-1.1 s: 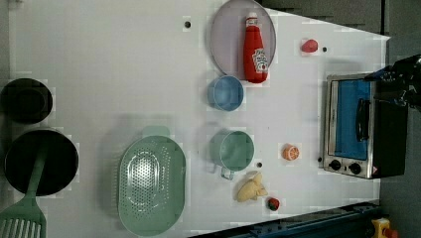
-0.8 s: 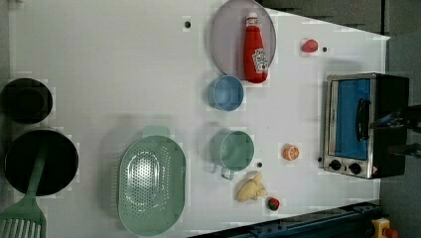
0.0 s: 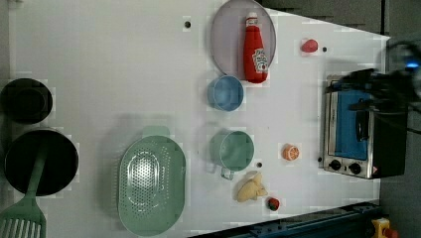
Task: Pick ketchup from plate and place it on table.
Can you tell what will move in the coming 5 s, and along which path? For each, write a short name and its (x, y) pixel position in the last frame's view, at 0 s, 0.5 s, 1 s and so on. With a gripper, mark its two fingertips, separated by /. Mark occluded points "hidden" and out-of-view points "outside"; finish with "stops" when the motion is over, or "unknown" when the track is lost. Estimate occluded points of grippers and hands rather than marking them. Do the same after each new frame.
red ketchup bottle: (255, 51) (255, 51) (255, 51) (254, 51) (247, 46) (251, 39) (254, 40) (285, 40) (334, 40) (333, 63) (319, 89)
black robot gripper: (325, 90)/(348, 107) (279, 97)/(302, 104) (268, 74)/(291, 79) (253, 68)/(274, 71) (241, 69)/(261, 72) (242, 60)/(259, 63) (246, 61)/(261, 64) (277, 60)/(292, 64) (326, 57)/(341, 62) (323, 81)/(337, 86) (306, 106)/(320, 112)

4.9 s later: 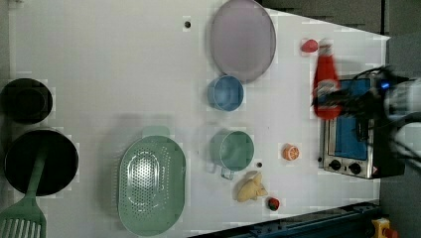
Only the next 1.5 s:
red ketchup bottle: (326, 84) (295, 103) (280, 105) (277, 105)
black robot gripper: (313, 103)/(327, 108) (284, 117)/(297, 122) (277, 116)/(294, 126) (290, 105)/(311, 118)

